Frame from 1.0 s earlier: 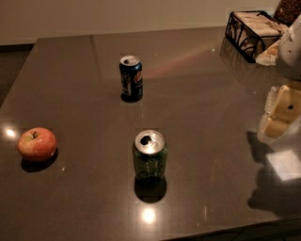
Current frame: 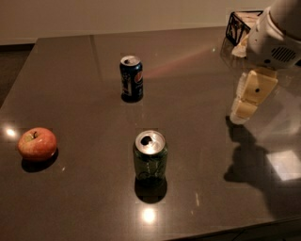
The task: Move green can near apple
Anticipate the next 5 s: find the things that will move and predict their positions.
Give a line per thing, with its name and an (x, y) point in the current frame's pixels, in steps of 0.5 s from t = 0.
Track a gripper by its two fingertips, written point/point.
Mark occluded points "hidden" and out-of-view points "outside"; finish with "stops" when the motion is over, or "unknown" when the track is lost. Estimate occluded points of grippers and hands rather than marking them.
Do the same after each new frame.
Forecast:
green soda can: (150, 159) (150, 159) (150, 159) (150, 159) (150, 159) (146, 157) (139, 153) (133, 146) (125, 129) (110, 119) (100, 120)
robot gripper: (233, 53)/(236, 121) (212, 63)/(222, 126) (178, 81)/(205, 145) (157, 91)/(193, 160) (140, 99)/(183, 169) (134, 117)/(164, 163) (133, 126)/(154, 157) (129, 123)/(146, 149) (123, 109)/(135, 132) (108, 100)/(117, 120) (100, 103)/(106, 122)

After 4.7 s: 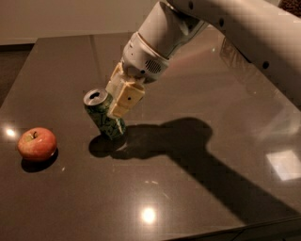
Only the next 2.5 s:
green soda can: (105, 115) (97, 122) (89, 130) (88, 131) (85, 131) (84, 129)
robot gripper: (103, 97)/(111, 116) (98, 105)/(104, 124) (92, 113)/(98, 132) (93, 116)/(98, 135) (91, 115)/(97, 136) (89, 114)/(97, 137)

